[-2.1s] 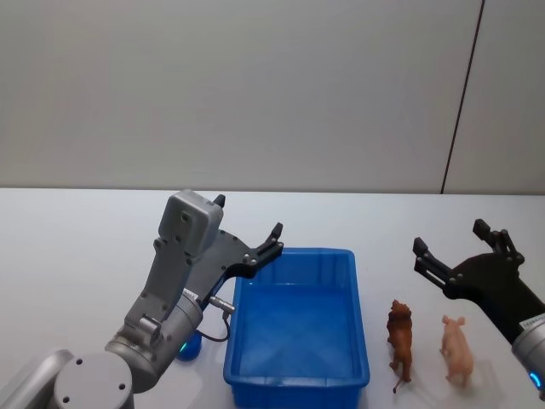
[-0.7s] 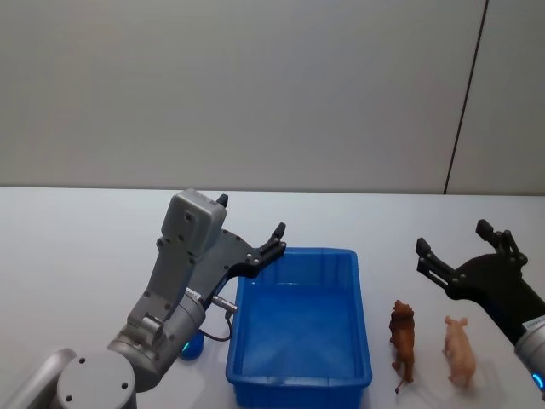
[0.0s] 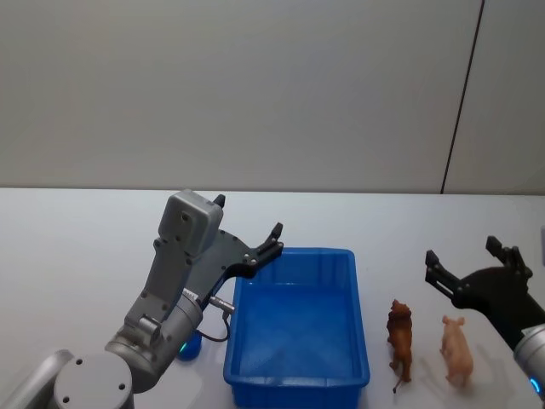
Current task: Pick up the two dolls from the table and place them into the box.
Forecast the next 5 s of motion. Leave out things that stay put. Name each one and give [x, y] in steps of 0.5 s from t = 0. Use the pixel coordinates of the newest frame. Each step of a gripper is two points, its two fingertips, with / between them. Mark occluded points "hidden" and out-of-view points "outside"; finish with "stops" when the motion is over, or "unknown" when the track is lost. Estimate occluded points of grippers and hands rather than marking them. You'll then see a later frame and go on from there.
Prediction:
pink toy pig: [456, 350] [456, 350] [456, 350] [456, 350] [456, 350] [457, 348] [457, 330] [437, 294] [390, 274] [355, 290] [334, 325]
robot's right gripper: [429, 256]/[487, 242] [437, 292]/[494, 281] [439, 328]/[496, 320] [434, 353]/[490, 346] [428, 358]/[478, 352] [435, 358]/[461, 354] [440, 342]/[460, 338] [423, 304]/[444, 299] [377, 286]/[397, 278] [310, 290]/[335, 275] [272, 299]/[315, 270]

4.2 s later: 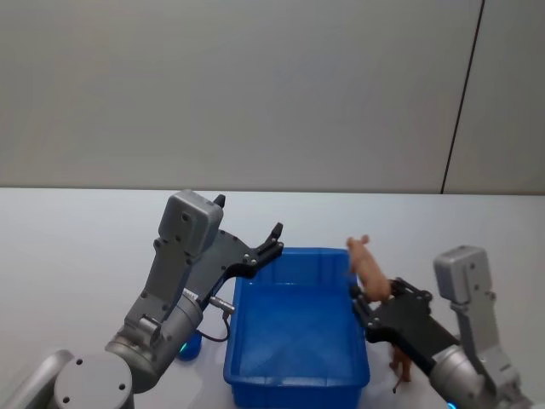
pink toy pig: [368, 269] [347, 304] [326, 339] [305, 373] stops
brown toy lion: [400, 340] [400, 340] [400, 340] [400, 340] [400, 340] [400, 340] [400, 340] [400, 340] [400, 336] [400, 318] [389, 281]
robot's right gripper: [354, 285]/[372, 276] [287, 296]/[318, 274] [277, 295]/[322, 267] [313, 292]/[361, 269] [350, 303]/[402, 283] [378, 321]/[431, 305] [382, 338]/[435, 325] [377, 345]/[426, 334] [386, 349]/[411, 344] [393, 335]/[408, 332] [381, 296]/[397, 292]

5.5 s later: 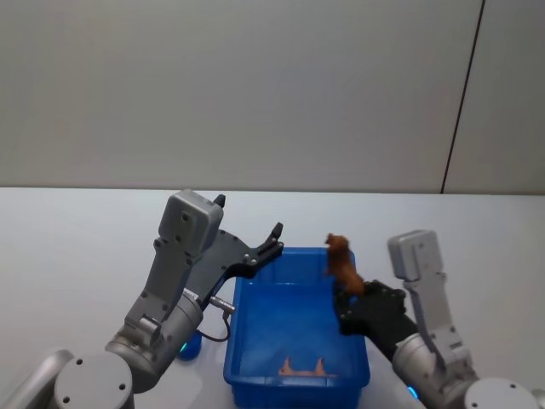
brown toy lion: [343, 268] [323, 295] [303, 322] [295, 333] stops
robot's left gripper: [219, 202]/[273, 229] [219, 202]/[273, 229] [219, 202]/[273, 229] [219, 202]/[273, 229] [219, 202]/[273, 229] [213, 206]/[267, 231] [188, 226]/[241, 246] [171, 252]/[222, 268] [163, 279]/[214, 293] [163, 303]/[212, 316] [161, 316]/[209, 329]
robot's right gripper: [338, 284]/[352, 279] [290, 295]/[320, 280] [299, 289]/[348, 268] [347, 284]/[400, 266] [372, 287]/[426, 271] [379, 287]/[434, 272] stops

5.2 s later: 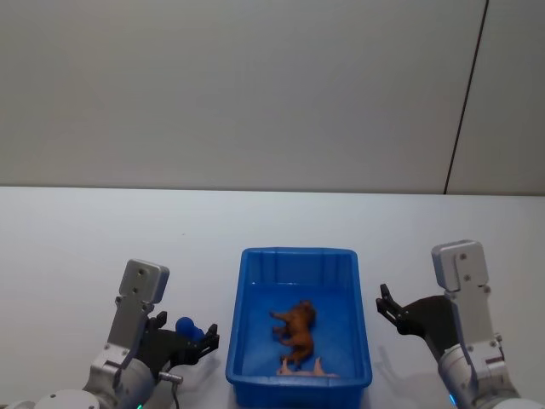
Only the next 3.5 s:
round blue toy: [185, 339] [185, 335] [185, 332] [185, 328] [202, 306] [220, 284] [238, 289] [257, 335]
robot's left gripper: [159, 320]/[207, 333] [165, 328]/[196, 336] [170, 330]/[190, 335] [174, 315]/[187, 319] [176, 292]/[186, 295] [201, 271]/[206, 273] [241, 254]/[254, 261] [274, 243]/[306, 266]

